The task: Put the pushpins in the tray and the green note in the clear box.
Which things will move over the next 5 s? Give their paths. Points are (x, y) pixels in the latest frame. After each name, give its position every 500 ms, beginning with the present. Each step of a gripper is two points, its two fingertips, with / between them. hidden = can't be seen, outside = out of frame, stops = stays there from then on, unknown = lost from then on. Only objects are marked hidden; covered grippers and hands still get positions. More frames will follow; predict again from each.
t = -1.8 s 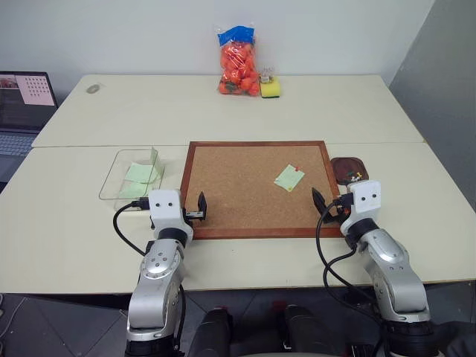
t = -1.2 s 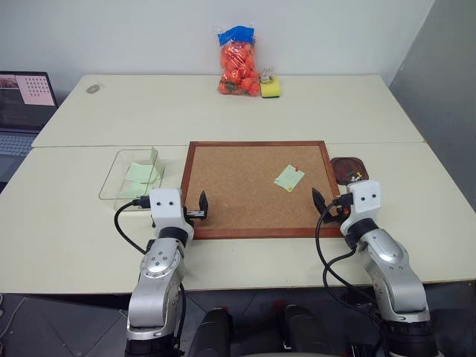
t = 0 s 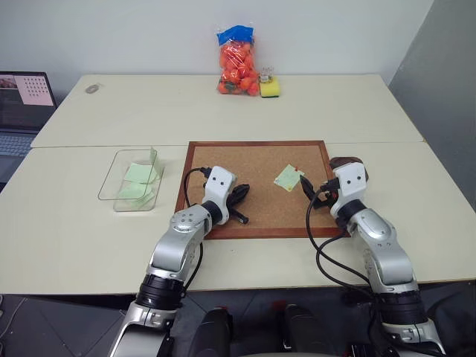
right gripper: (300, 175)/(338, 168) (290, 174)/(324, 165) (283, 175)/(313, 165) (291, 171)/(307, 165) (297, 167)/(302, 165) (298, 163)/(302, 161) (298, 161)/(301, 158) (296, 165)/(299, 163) (300, 163)/(303, 161) (319, 155)/(322, 153) (344, 161)/(347, 160)

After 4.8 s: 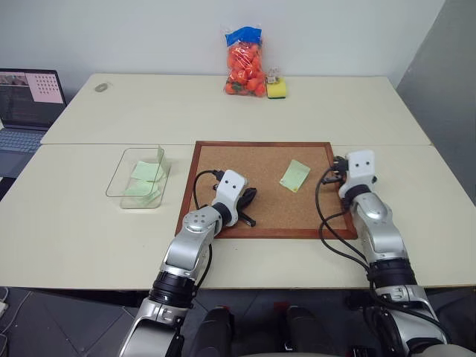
right gripper: (335, 158)/(338, 156) (353, 166)/(356, 164) (350, 167)/(358, 165) (341, 167)/(369, 160) (334, 166)/(368, 156) (305, 171)/(330, 157) (279, 191)/(298, 175) (284, 188)/(295, 179) (292, 183)/(294, 180) (303, 170)/(306, 167) (334, 155)/(337, 153)

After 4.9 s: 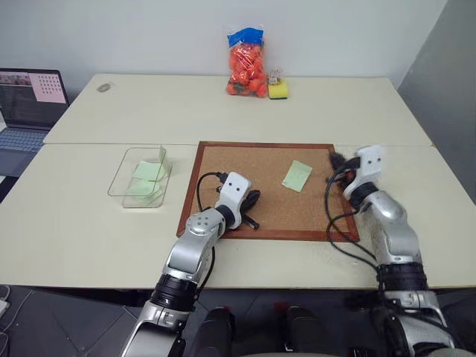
right gripper: (330, 155)/(333, 152) (349, 158)/(352, 157) (350, 164)/(362, 161) (345, 167)/(370, 161) (339, 165)/(369, 157) (334, 163)/(364, 154) (329, 161)/(358, 150) (295, 178)/(317, 164) (274, 187)/(291, 173) (278, 179)/(282, 176) (279, 179)/(281, 177)

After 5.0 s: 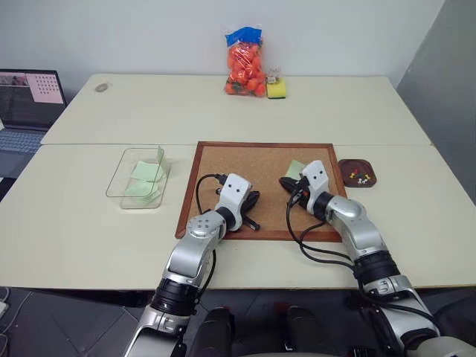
green paper note: (297, 176) (301, 172) (304, 168) (300, 161) (296, 172) (296, 170) (283, 169) (282, 165) (289, 173) (291, 175) (253, 169)
left gripper: (257, 190)/(260, 193) (258, 187)/(265, 191) (260, 182)/(271, 189) (267, 172)/(291, 184) (267, 164)/(285, 170) (277, 168)/(285, 171) (271, 171)/(273, 173) (269, 169)/(272, 170) (276, 176)/(278, 177) (278, 177)/(280, 179) (241, 173)/(243, 174)
right gripper: (279, 179)/(281, 177) (282, 169)/(285, 167) (286, 158)/(288, 155) (283, 147)/(285, 144) (277, 157)/(279, 154) (276, 157)/(278, 154) (276, 158)/(278, 155) (310, 147)/(312, 144) (345, 153)/(348, 151) (341, 157)/(356, 151) (319, 161)/(348, 148)

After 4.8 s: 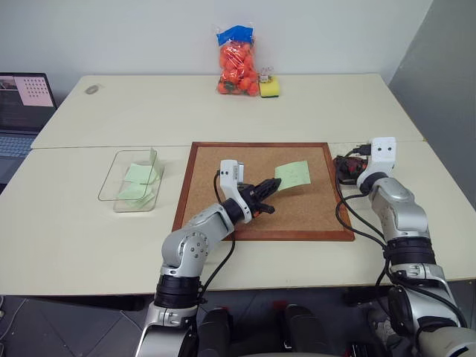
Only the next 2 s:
green paper note: (292, 176) (193, 160) (114, 150) (111, 160) (138, 184)
left gripper: (279, 178)/(281, 179) (183, 166)/(186, 166) (107, 159)/(110, 159) (95, 173)/(118, 163) (91, 181)/(136, 164)
right gripper: (335, 158)/(367, 149) (295, 165)/(321, 147) (262, 171)/(282, 147) (257, 171)/(277, 147) (258, 170)/(278, 146)

